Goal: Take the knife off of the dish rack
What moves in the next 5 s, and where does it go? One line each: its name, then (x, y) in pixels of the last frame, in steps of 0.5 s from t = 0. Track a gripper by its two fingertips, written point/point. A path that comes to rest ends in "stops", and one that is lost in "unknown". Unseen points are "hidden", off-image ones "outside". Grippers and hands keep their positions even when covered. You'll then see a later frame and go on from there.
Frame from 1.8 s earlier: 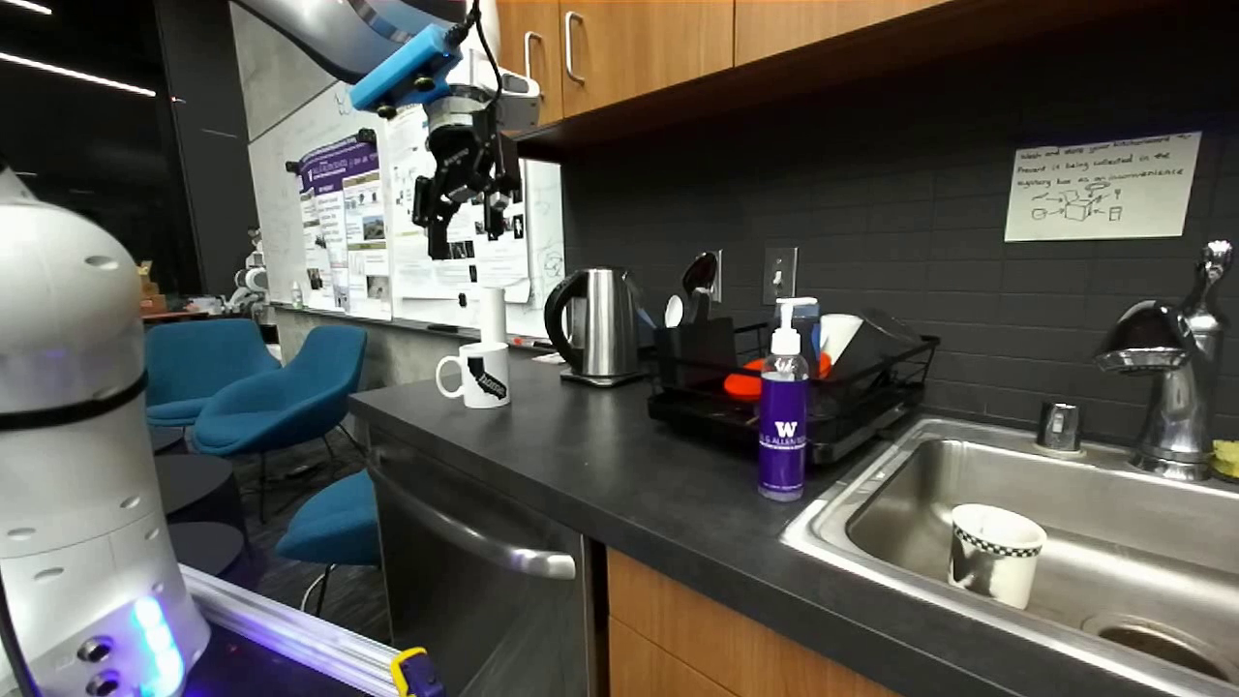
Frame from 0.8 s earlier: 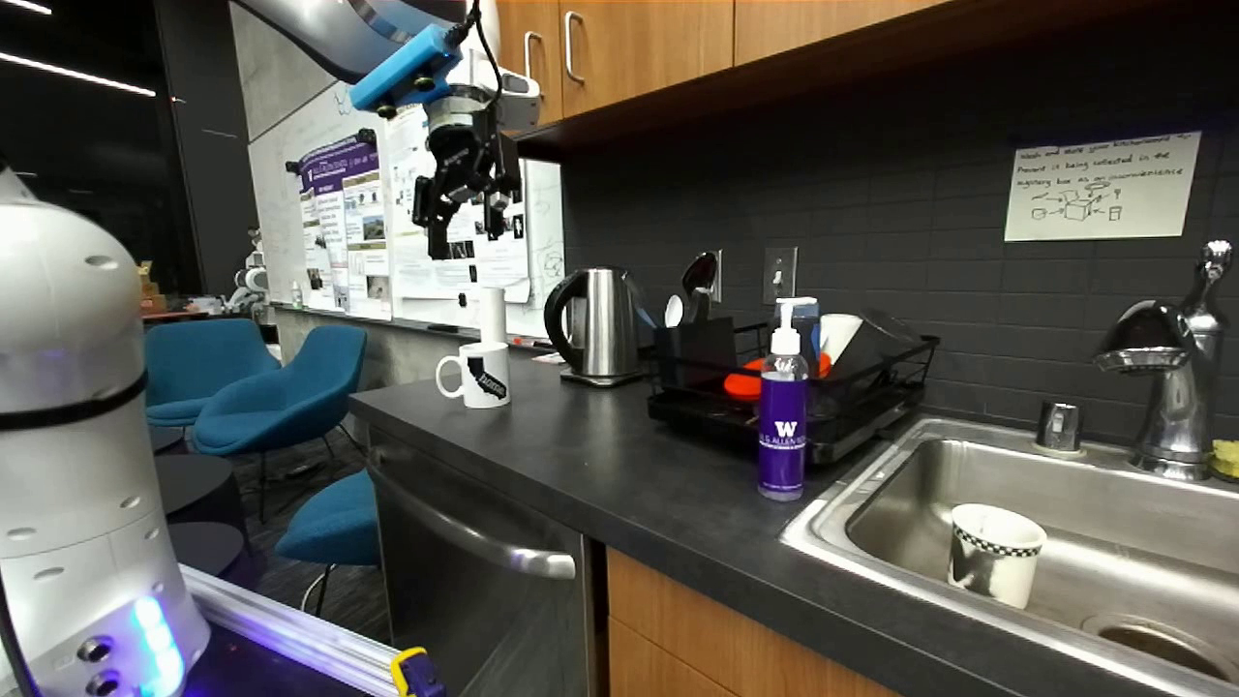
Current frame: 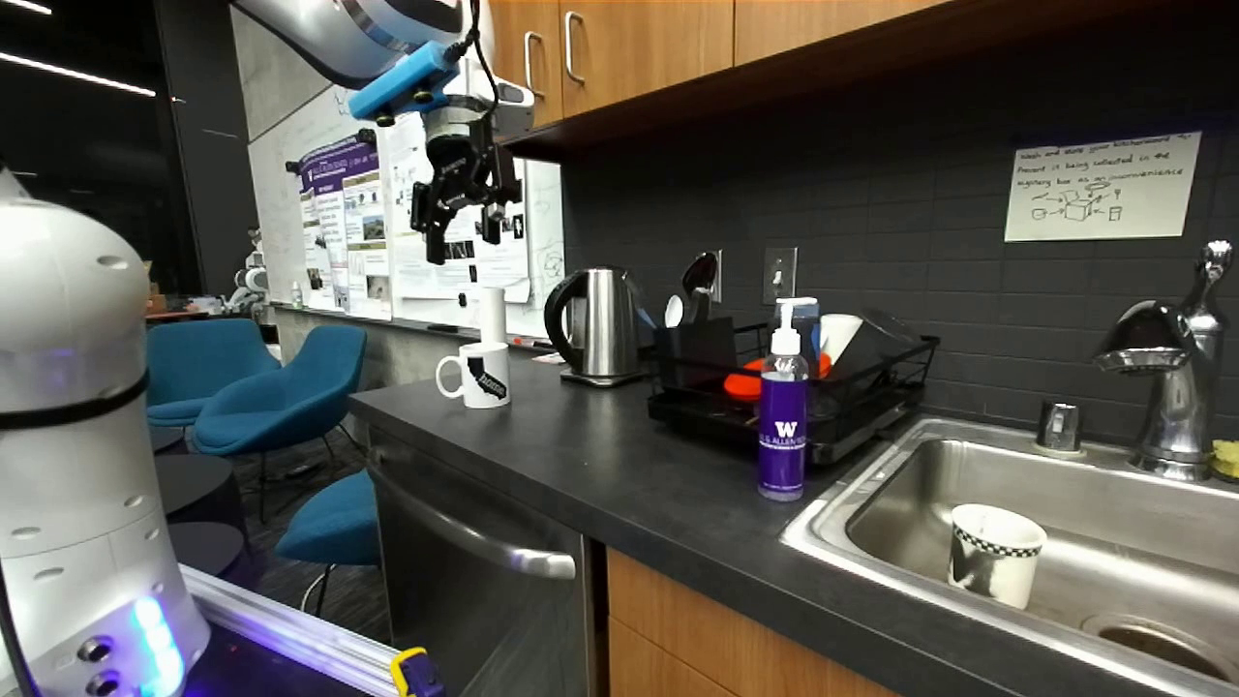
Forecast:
gripper: (492, 246)/(440, 265) (521, 256)/(476, 274) (577, 269)/(535, 284) (593, 271)/(550, 285) (593, 271)/(551, 285) (596, 273)/(554, 287) (617, 289)/(576, 295) (644, 289)/(599, 291) (644, 294)/(598, 292) (657, 288)/(610, 288) (655, 294)/(617, 294)

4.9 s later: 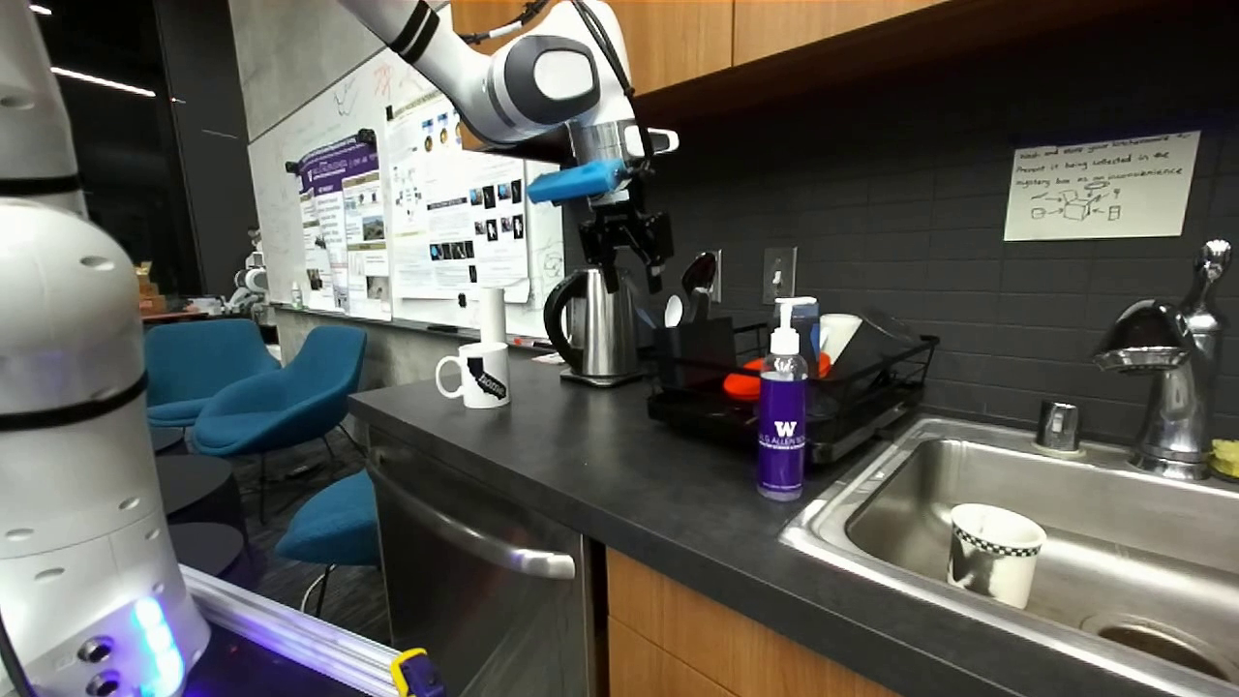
long dark knife: (660, 337) (660, 337) (663, 329) (660, 294) (641, 257) (608, 226) (548, 240) (482, 288) (482, 315) (485, 342) (502, 356)
gripper: (656, 293)/(615, 294) (646, 296)/(632, 296) (646, 294)/(643, 294) (643, 258)/(640, 259) (632, 201)/(629, 202) (602, 152)/(599, 154) (515, 190)/(512, 191) (451, 245)/(448, 245) (454, 265)/(451, 265) (465, 311)/(462, 312) (484, 328)/(481, 328)

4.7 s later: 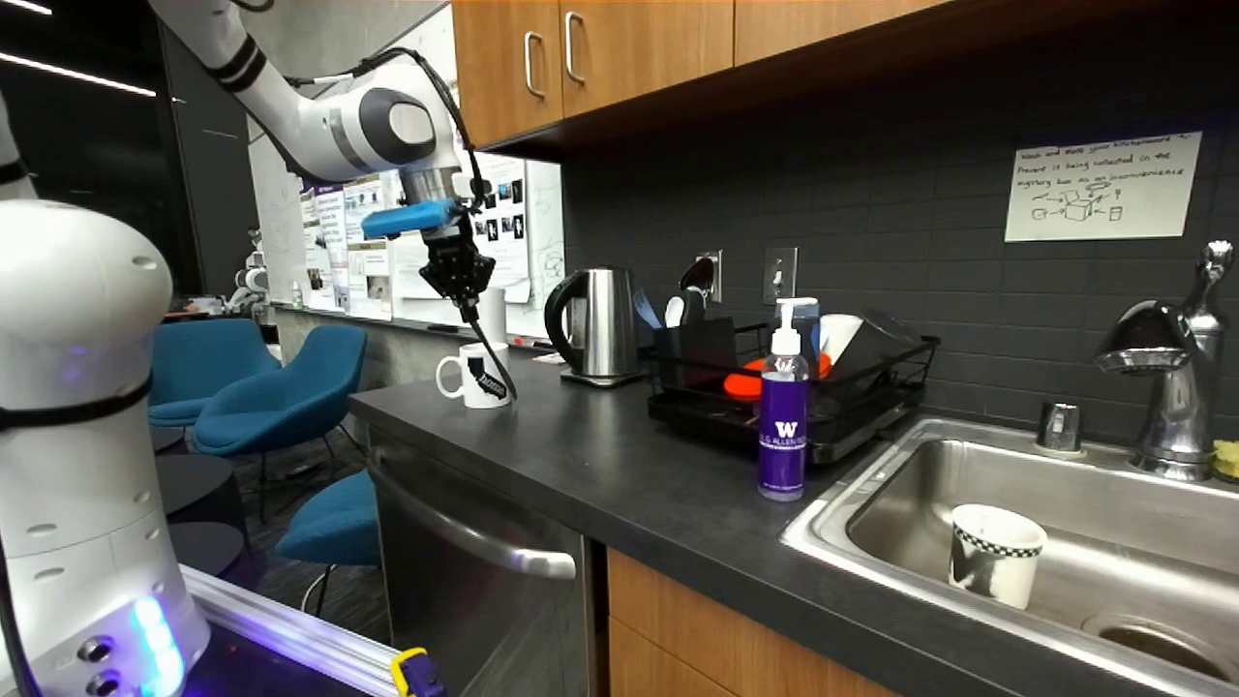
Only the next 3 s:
long dark knife: (492, 352) (511, 359) (536, 370) (556, 405) stops
gripper: (474, 323)/(471, 323) (492, 329)/(489, 329) (513, 340)/(507, 341) (523, 343)/(499, 347) (518, 339)/(482, 350) (499, 328)/(458, 338) (467, 309)/(417, 314)

